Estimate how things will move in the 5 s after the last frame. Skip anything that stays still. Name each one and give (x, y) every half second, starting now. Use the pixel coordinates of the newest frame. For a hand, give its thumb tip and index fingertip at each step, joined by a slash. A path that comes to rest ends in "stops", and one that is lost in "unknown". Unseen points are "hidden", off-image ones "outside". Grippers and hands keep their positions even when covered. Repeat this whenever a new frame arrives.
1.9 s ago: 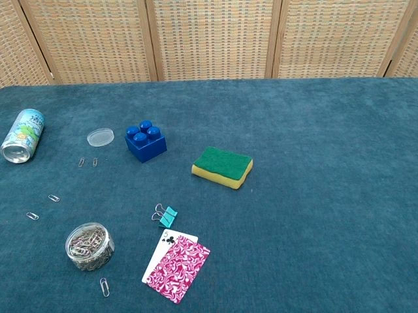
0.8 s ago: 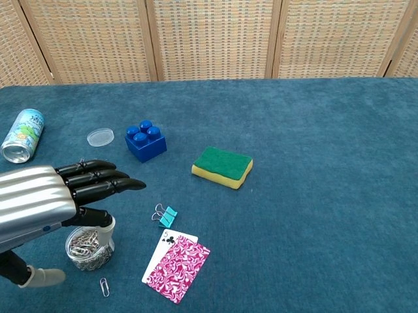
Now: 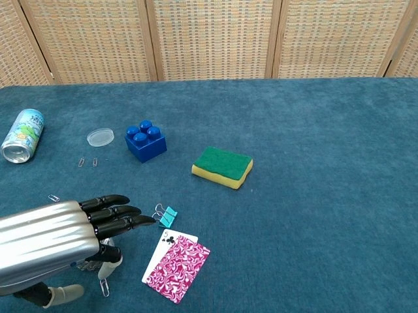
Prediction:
silver paper clip: (104, 287) (104, 287) (104, 287) (101, 289) (97, 286) (96, 275) (80, 233) (72, 223) (77, 236) (82, 243) (82, 243)
five-fingered robot hand: (83, 290)/(101, 278) (93, 291)/(108, 282) (97, 293)/(110, 285) (100, 291)/(106, 288) (99, 289)/(100, 286) (102, 278)/(100, 275) (87, 237)/(84, 234) (79, 226)/(75, 223) (80, 233)/(93, 222) (64, 215)/(92, 196) (32, 194)/(54, 179)

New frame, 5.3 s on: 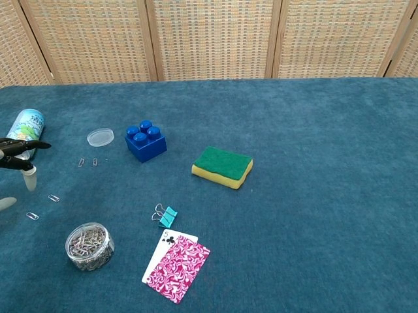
silver paper clip: (32, 216) (32, 216) (32, 216) (32, 216) (32, 216) (32, 217) (29, 218) (27, 216) (37, 214) (60, 226) (75, 229)
five-fingered robot hand: (16, 200)/(31, 190) (19, 210)/(31, 199) (21, 216)/(31, 207) (26, 221)/(35, 212) (29, 221)/(37, 214) (31, 221)/(36, 215) (31, 221)/(31, 216) (30, 218)/(29, 216) (41, 216)/(38, 213) (63, 228)/(61, 225) (76, 232)/(77, 228)

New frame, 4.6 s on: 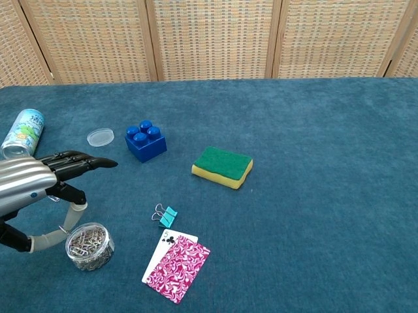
silver paper clip: (65, 231) (78, 228) (85, 239) stops
five-fingered robot hand: (68, 233)/(66, 230) (78, 232)/(80, 228) (74, 234)/(92, 217) (51, 188)/(61, 175) (57, 190)/(65, 180) (48, 198)/(54, 189) (52, 201)/(58, 192) (54, 202)/(59, 194) (54, 202)/(56, 196) (54, 201)/(55, 196) (55, 198)/(56, 193)

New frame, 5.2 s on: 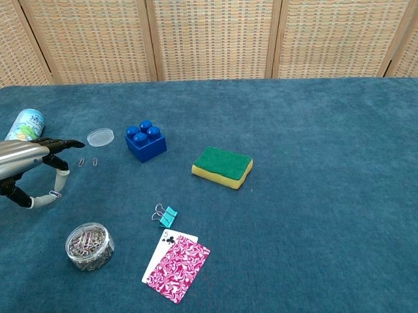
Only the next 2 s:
silver paper clip: (55, 194) (67, 198) (74, 209) (71, 231) (79, 239)
five-fingered robot hand: (56, 196)/(57, 192) (67, 200)/(69, 195) (73, 212)/(76, 206) (71, 235)/(74, 230) (77, 235)/(87, 227)

